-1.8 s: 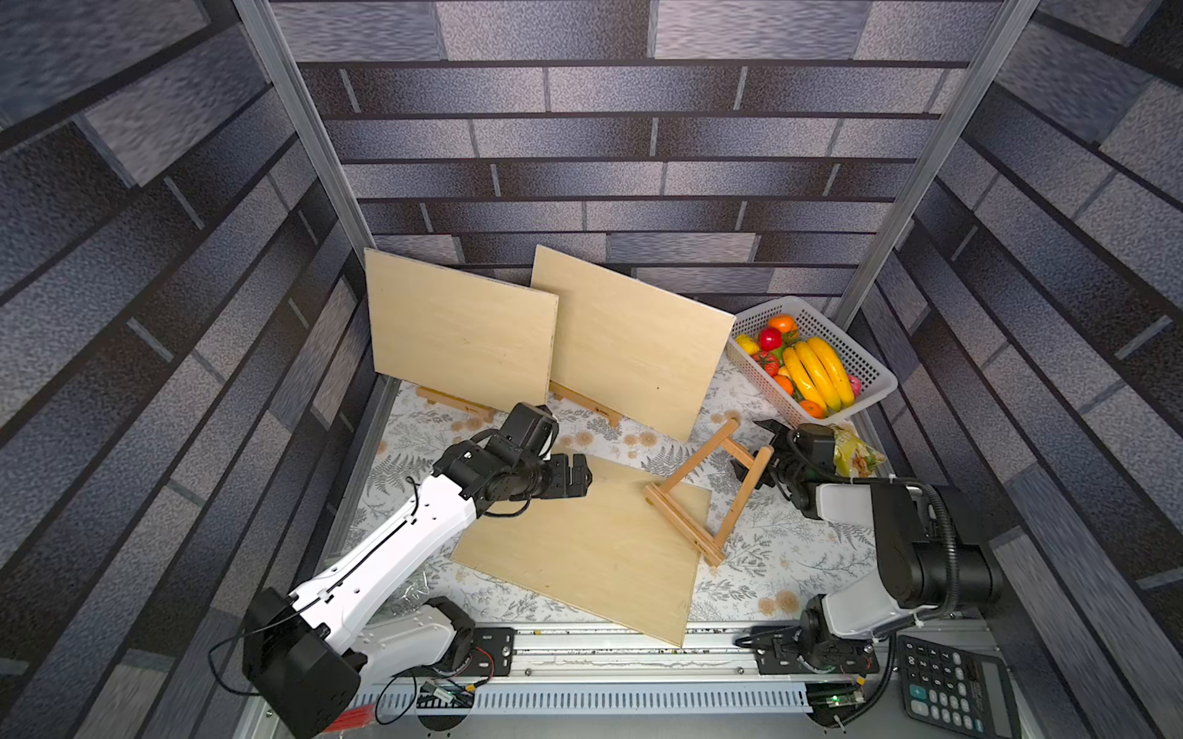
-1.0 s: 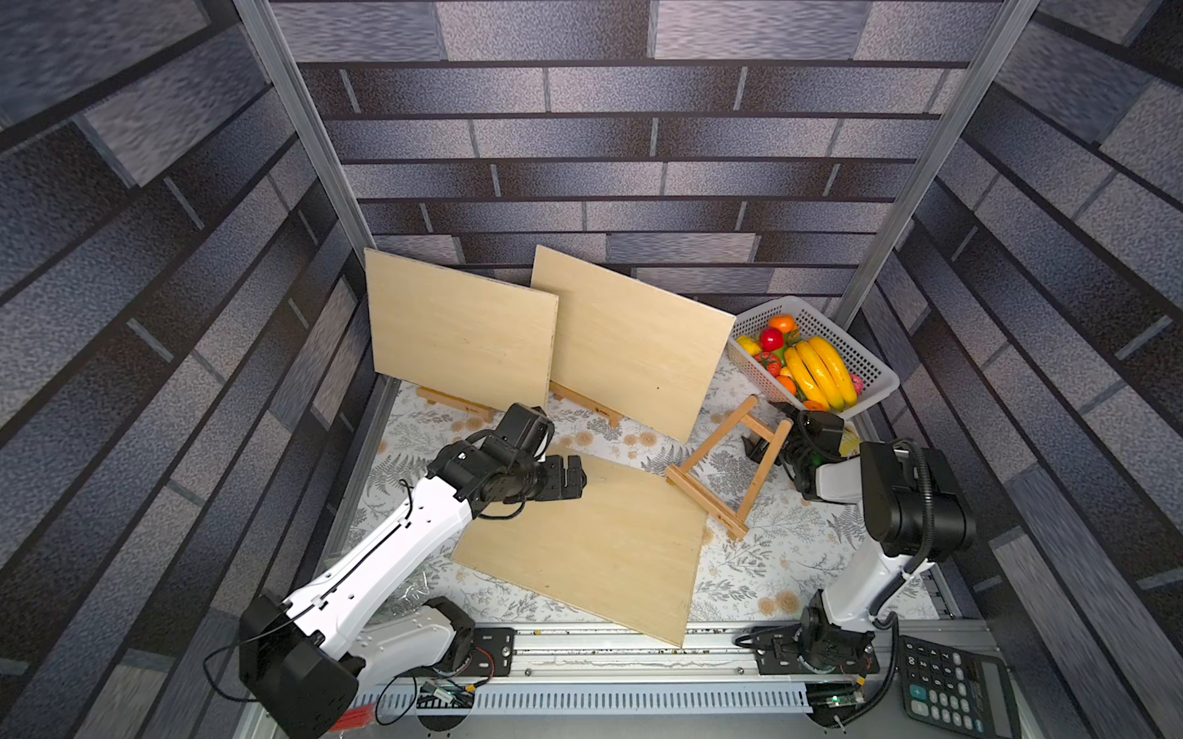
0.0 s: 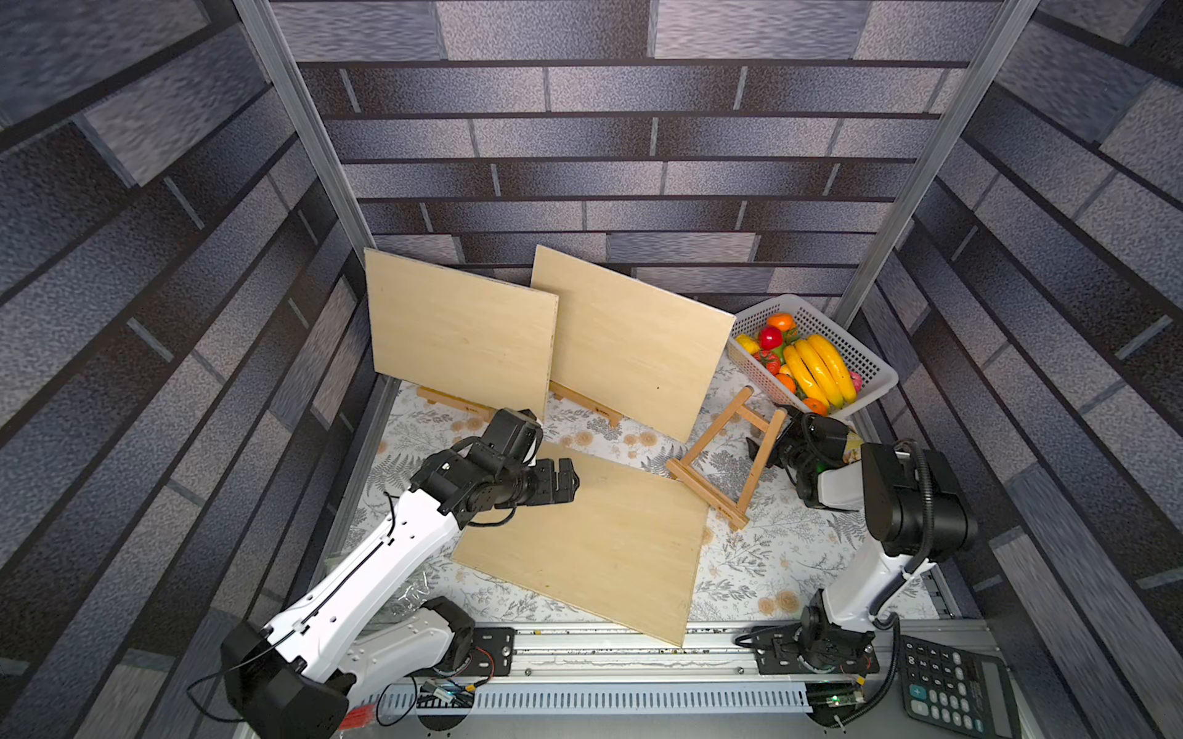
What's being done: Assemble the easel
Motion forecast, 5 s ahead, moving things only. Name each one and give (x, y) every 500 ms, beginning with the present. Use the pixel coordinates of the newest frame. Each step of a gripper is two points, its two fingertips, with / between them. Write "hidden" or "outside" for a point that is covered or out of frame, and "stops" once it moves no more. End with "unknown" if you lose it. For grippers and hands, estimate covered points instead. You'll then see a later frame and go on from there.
light plywood board: (590, 532) (590, 532) (590, 532) (590, 532) (590, 531) (581, 527) (570, 524) (559, 521) stops
robot's left gripper: (530, 489)/(578, 483) (536, 481)/(582, 474) (509, 474)/(553, 458) (476, 491)/(520, 470) (470, 514)/(513, 494) (470, 525)/(513, 507) (466, 533)/(506, 506) (454, 533)/(492, 500) (448, 511)/(487, 480) (445, 495)/(481, 463) (457, 524)/(489, 485)
robot's right gripper: (776, 405)/(750, 437) (802, 411)/(780, 450) (784, 454)/(802, 503) (742, 546)/(789, 580) (673, 550)/(720, 570) (669, 559)/(715, 580) (633, 567)/(681, 577) (602, 574)/(649, 576) (642, 545)/(689, 550) (617, 500)/(663, 497) (581, 476)/(623, 466)

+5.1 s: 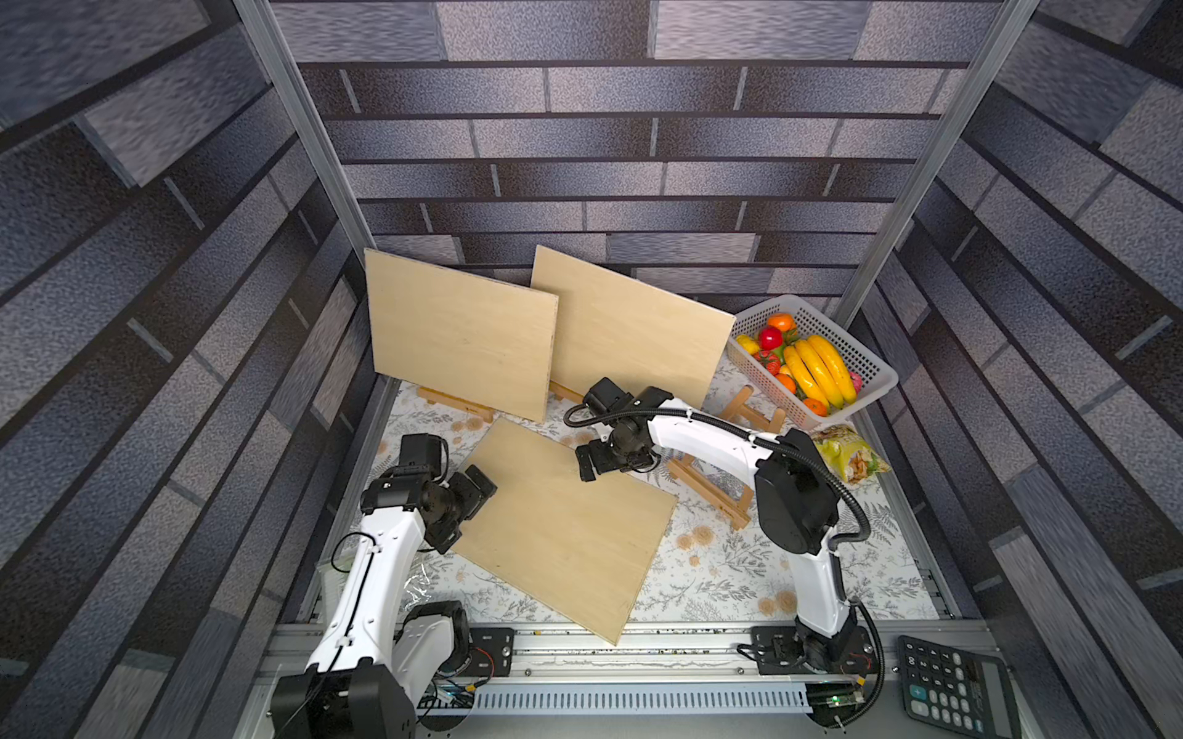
light plywood board: (556, 521) (556, 521) (556, 521) (554, 523) (549, 527) (530, 538) stops
robot's left gripper: (461, 531)/(494, 491) (473, 574)/(505, 527) (479, 586)/(504, 535) (480, 588)/(502, 536) (483, 597)/(503, 545) (483, 599)/(503, 547) (474, 544)/(500, 496) (518, 484)/(557, 452) (524, 473)/(562, 442) (509, 477)/(546, 443) (507, 483)/(544, 449)
robot's right gripper: (584, 476)/(625, 466) (586, 484)/(625, 473) (575, 483)/(612, 474) (559, 469)/(595, 458) (543, 474)/(578, 462) (532, 483)/(569, 469) (578, 411)/(627, 398) (762, 440)/(824, 449) (762, 416)/(806, 428) (760, 405)/(786, 411) (763, 412)/(777, 416)

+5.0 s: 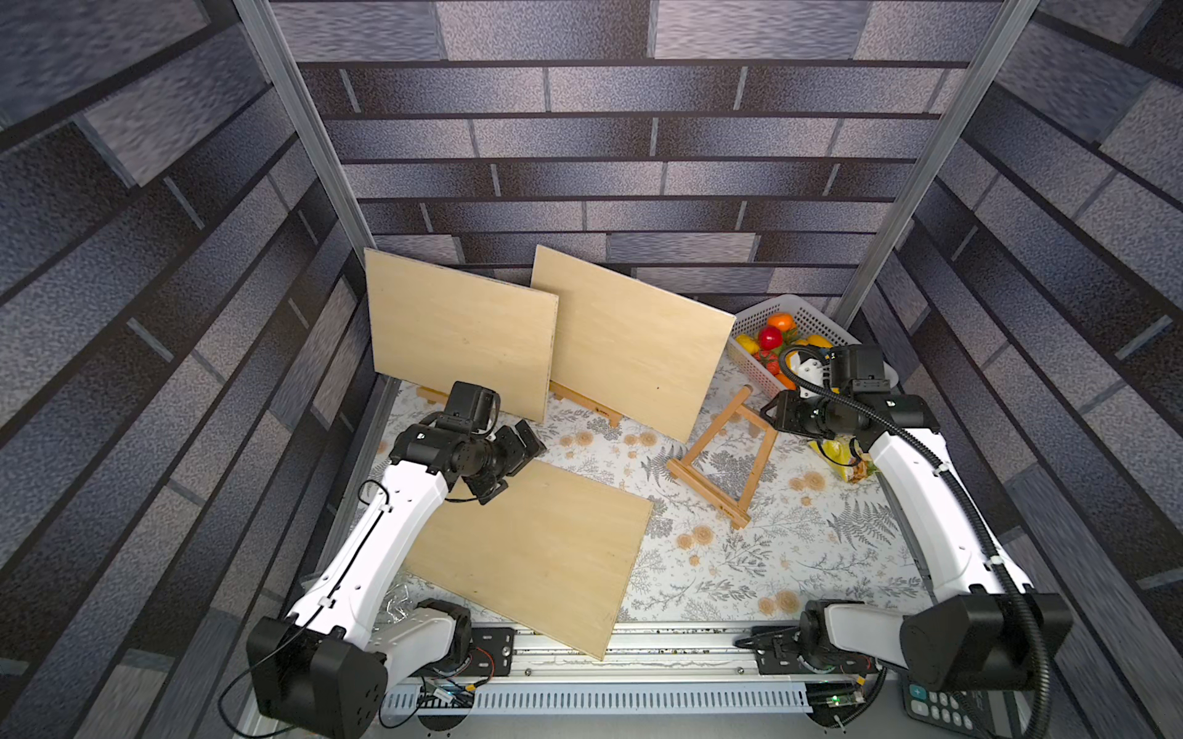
small wooden easel frame: (728, 458) (715, 459) (704, 462) (688, 467) stops
robot's left gripper: (507, 483)/(544, 449) (503, 492)/(540, 457) (500, 502)/(536, 466) (498, 510)/(534, 473) (490, 506)/(529, 472) (445, 476)/(492, 451) (427, 479)/(474, 462) (428, 484)/(474, 471) (432, 478)/(477, 473) (419, 472)/(464, 470) (431, 472)/(473, 469)
robot's right gripper: (763, 412)/(777, 416) (753, 418)/(761, 420) (735, 425)/(741, 427) (718, 428)/(724, 430) (730, 420)/(768, 427) (709, 482)/(747, 485) (632, 573)/(677, 569) (611, 567)/(655, 579) (610, 561)/(651, 581) (610, 552)/(648, 573) (606, 552)/(645, 572)

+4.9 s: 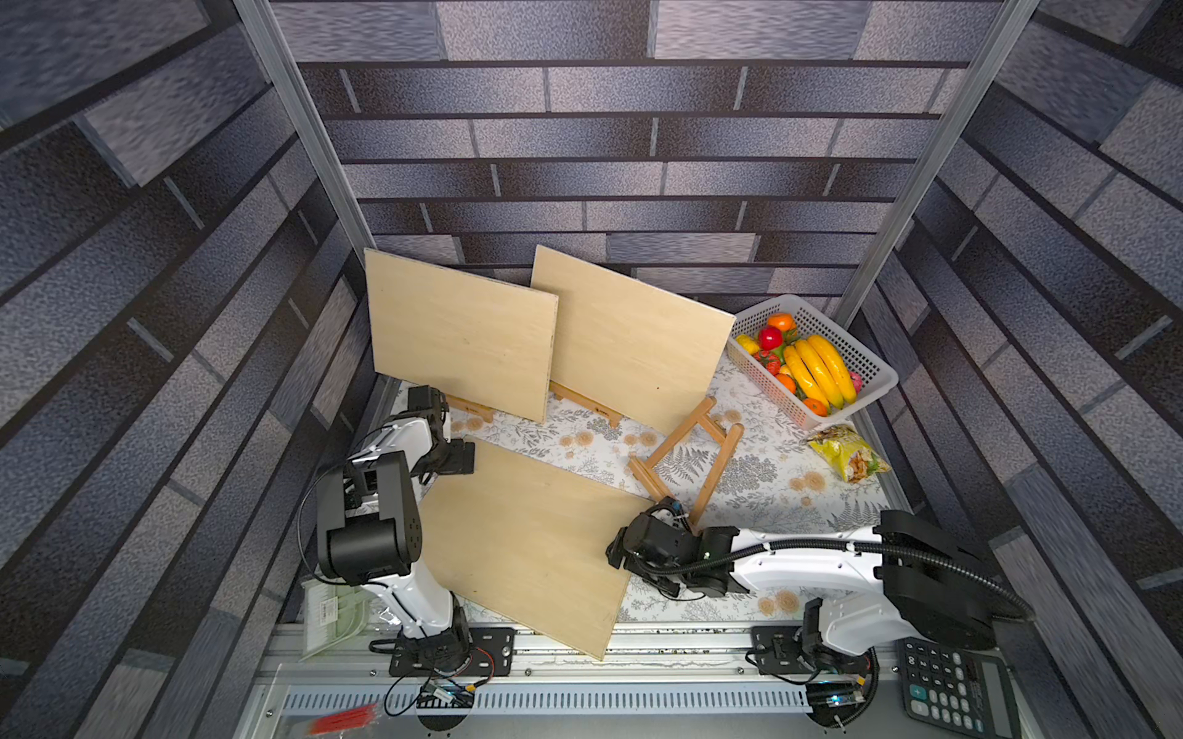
robot's right gripper: (608, 552)/(647, 573) (602, 551)/(641, 569) (594, 547)/(631, 564) (544, 506)/(578, 522) (594, 536)/(633, 567) (606, 544)/(639, 581) (584, 549)/(623, 576) (581, 537)/(622, 555) (564, 516)/(602, 542) (588, 554)/(627, 582) (581, 552)/(623, 572)

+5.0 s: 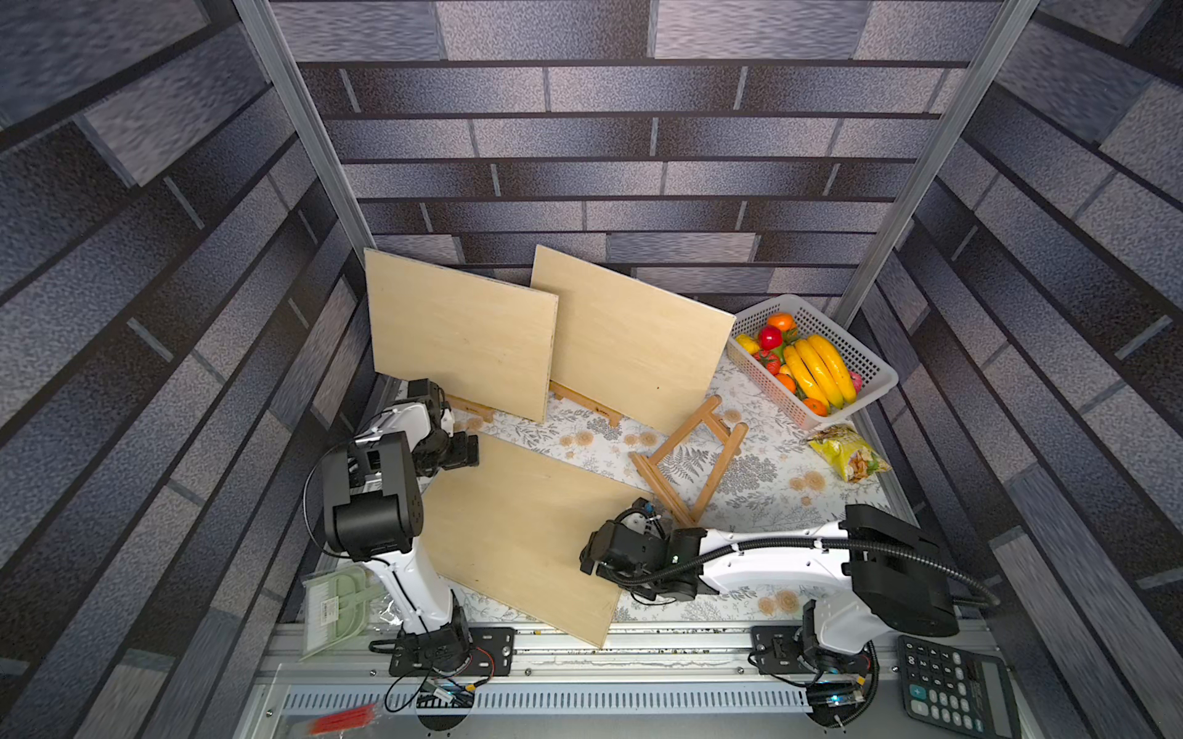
light plywood board: (536, 530) (536, 530) (536, 530) (534, 531) (530, 535) (526, 538) (525, 537) (529, 520) (531, 508) (532, 501) (527, 495)
robot's right gripper: (581, 552)/(623, 572) (572, 526)/(611, 550) (610, 536)/(653, 556) (587, 544)/(628, 569) (576, 571)/(616, 601) (558, 602)/(595, 636) (555, 613)/(592, 626) (562, 586)/(597, 587) (563, 551)/(593, 557) (580, 519)/(598, 531) (579, 517)/(582, 520)

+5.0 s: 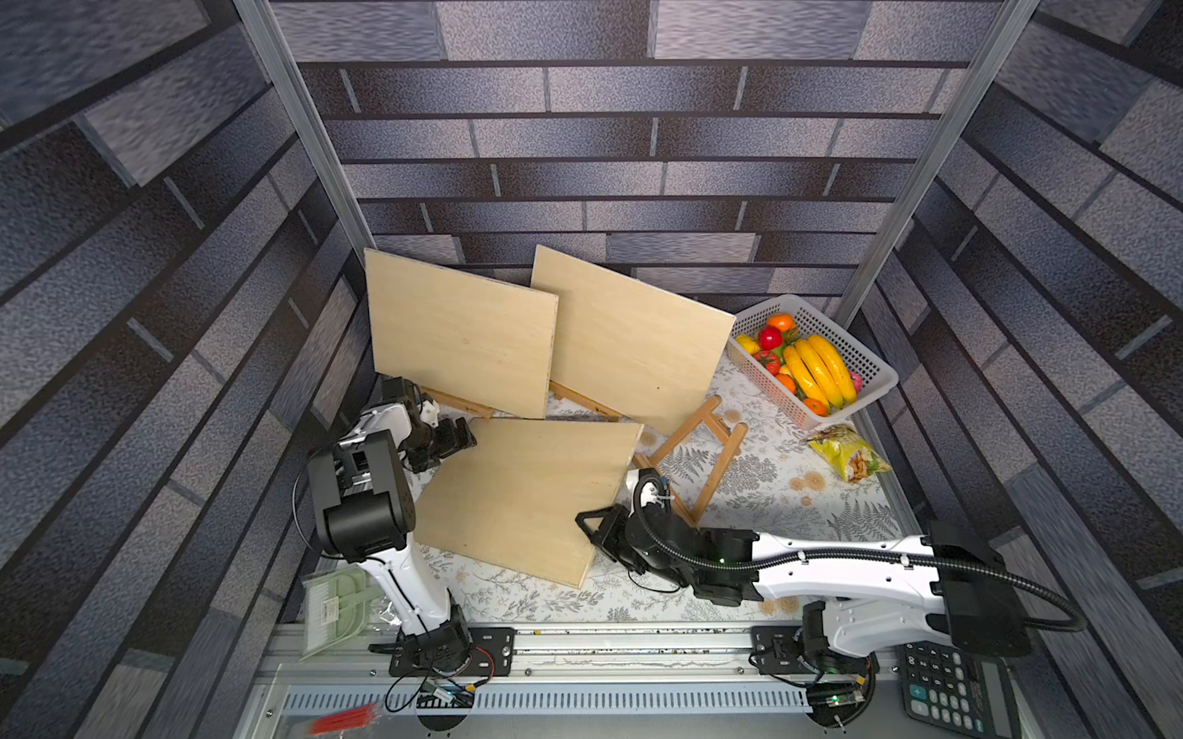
light plywood board: (527, 495) (530, 497) (543, 502) (543, 488) (558, 469) (572, 467) (577, 475) (580, 487) (576, 506) (573, 511) (567, 512)
robot's left gripper: (442, 464)/(477, 446) (438, 478)/(473, 454) (444, 483)/(477, 454) (435, 460)/(463, 424) (438, 415)/(469, 373) (470, 449)/(489, 393) (493, 459)/(516, 402) (507, 462)/(522, 428) (494, 479)/(496, 474) (484, 488)/(486, 483) (471, 497)/(472, 492)
robot's right gripper: (579, 517)/(582, 520) (583, 518)/(586, 520) (601, 518)/(605, 519) (609, 510)/(612, 509) (637, 510)/(641, 507) (649, 525)/(651, 521) (654, 532)/(656, 528) (650, 535)/(652, 530) (644, 544)/(647, 534) (650, 590)/(670, 536) (695, 589)/(714, 539)

